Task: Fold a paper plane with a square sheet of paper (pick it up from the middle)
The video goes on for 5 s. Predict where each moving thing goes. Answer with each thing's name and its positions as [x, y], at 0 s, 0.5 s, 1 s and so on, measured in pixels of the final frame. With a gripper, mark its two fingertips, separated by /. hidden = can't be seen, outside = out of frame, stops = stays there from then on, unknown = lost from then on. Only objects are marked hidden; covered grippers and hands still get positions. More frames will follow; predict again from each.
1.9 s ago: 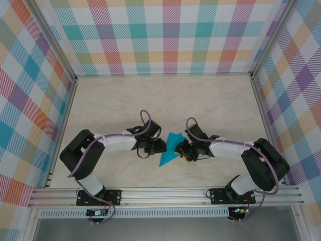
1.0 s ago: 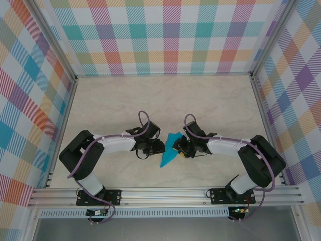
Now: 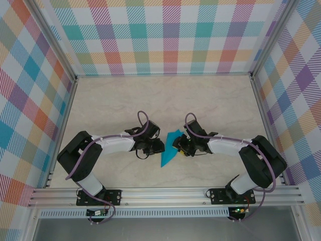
blue folded paper: [172, 145] [171, 144] [169, 144] [167, 143] [164, 143] [164, 143] [164, 143] [164, 143] [163, 143] stops
robot's left gripper: [160, 151]/[163, 150] [157, 151]/[160, 150] [156, 151]/[159, 151] [156, 152]/[159, 151] [154, 152]/[157, 151] [152, 144]/[155, 142] [161, 139]/[164, 138] [158, 145]/[160, 144] stops
robot's right gripper: [174, 146]/[178, 150] [173, 144]/[179, 149] [171, 144]/[176, 149] [165, 141]/[171, 145] [165, 144]/[170, 147] [166, 144]/[171, 147] [165, 144]/[171, 147] [164, 143]/[170, 146] [161, 143]/[167, 146] stops

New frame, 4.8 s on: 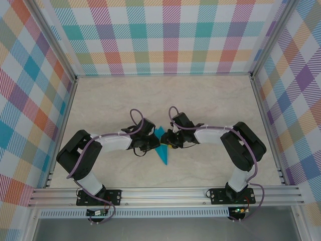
blue folded paper: [161, 143] [161, 142] [161, 142] [161, 142] [161, 142] [163, 141] [168, 140] [172, 141] [172, 146] stops
robot's left gripper: [155, 145]/[158, 144] [156, 144]/[158, 144] [156, 145]/[158, 144] [155, 145]/[157, 144] [154, 143]/[156, 142] [154, 142]/[157, 140] [149, 137]/[154, 134] [138, 138]/[145, 135] [125, 141]/[132, 136] [117, 146]/[125, 140] [126, 147]/[135, 141]
robot's right gripper: [161, 143]/[164, 145] [162, 143]/[165, 144] [161, 144]/[165, 145] [160, 144]/[163, 145] [162, 145]/[163, 145] [164, 144]/[164, 144] [169, 144]/[169, 144] [177, 138]/[178, 138] [179, 142]/[180, 142] [161, 148]/[174, 147] [166, 145]/[171, 146]

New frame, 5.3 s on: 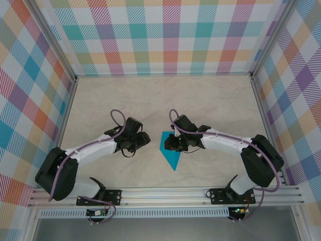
robot's left gripper: [139, 145]/[147, 140] [148, 144]/[156, 139] [152, 145]/[160, 140] [156, 146]/[163, 142] [157, 146]/[164, 142] [163, 145]/[169, 141] [158, 144]/[164, 141] [156, 146]/[162, 142] [155, 147]/[161, 143] [154, 147]/[161, 143] [154, 144]/[161, 140]
robot's right gripper: [165, 147]/[168, 148] [171, 154]/[174, 154] [169, 154]/[172, 154] [168, 153]/[171, 154] [168, 153]/[171, 154] [167, 153]/[170, 154] [169, 151]/[173, 152] [173, 150]/[181, 152] [173, 151]/[180, 153] [174, 150]/[177, 151] [174, 147]/[176, 148]

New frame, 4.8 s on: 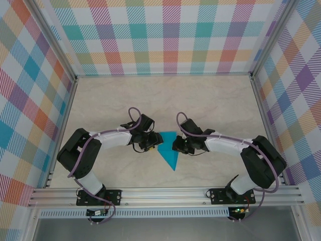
blue folded paper: [169, 148] [169, 148] [169, 148] [169, 147] [168, 146] [166, 144] stops
robot's left gripper: [154, 147]/[161, 143] [157, 141]/[163, 136] [155, 142]/[162, 138] [155, 142]/[162, 138] [153, 141]/[159, 135] [157, 138]/[160, 134] [158, 137]/[158, 136] [157, 139]/[157, 139] [156, 143]/[156, 143] [157, 140]/[157, 140] [159, 139]/[159, 139]
robot's right gripper: [173, 149]/[176, 149] [174, 146]/[176, 146] [172, 146]/[178, 148] [170, 146]/[173, 148] [168, 141]/[168, 141] [166, 138]/[167, 138] [166, 141]/[167, 141] [167, 143]/[170, 145] [175, 139]/[183, 142] [171, 145]/[177, 145] [161, 155]/[170, 153]

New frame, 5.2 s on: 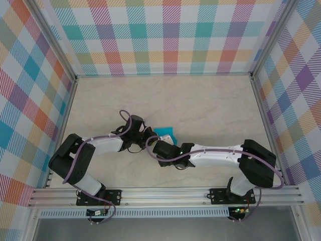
blue folded paper: [166, 143] [167, 143] [167, 143] [168, 143] [169, 143] [169, 143] [171, 141] [172, 140] stops
robot's left gripper: [159, 139]/[159, 139] [159, 139]/[159, 139] [159, 139]/[159, 139] [154, 141]/[160, 136] [153, 140]/[162, 133] [153, 139]/[163, 132] [163, 139]/[170, 135] [169, 137]/[169, 137] [169, 137]/[169, 137] [159, 136]/[167, 132] [153, 133]/[163, 129]
robot's right gripper: [161, 157]/[171, 154] [166, 155]/[173, 152] [168, 154]/[172, 153] [170, 156]/[173, 155] [170, 157]/[173, 156] [170, 159]/[173, 157] [174, 155]/[178, 154] [176, 153]/[181, 152] [178, 153]/[181, 152] [177, 152]/[179, 151] [174, 151]/[175, 151]

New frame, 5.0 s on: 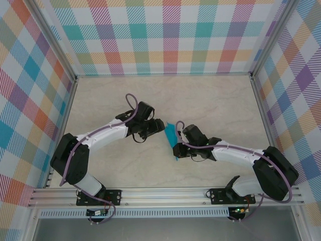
blue folded paper: [173, 139] [174, 139] [175, 140] [175, 140] [172, 142] [164, 145] [159, 148] stops
robot's left gripper: [152, 133]/[163, 129] [155, 136]/[165, 131] [166, 138]/[175, 135] [168, 137]/[178, 133] [162, 130]/[173, 125] [153, 137]/[164, 131] [141, 143]/[153, 134] [147, 141]/[161, 131] [150, 143]/[160, 137] [150, 142]/[159, 138] [149, 145]/[158, 141]
robot's right gripper: [174, 151]/[175, 151] [177, 154]/[178, 154] [178, 156]/[179, 156] [178, 151]/[179, 151] [177, 152]/[179, 152] [175, 157]/[176, 156] [171, 156]/[172, 155] [170, 157]/[172, 157] [169, 158]/[170, 157] stops

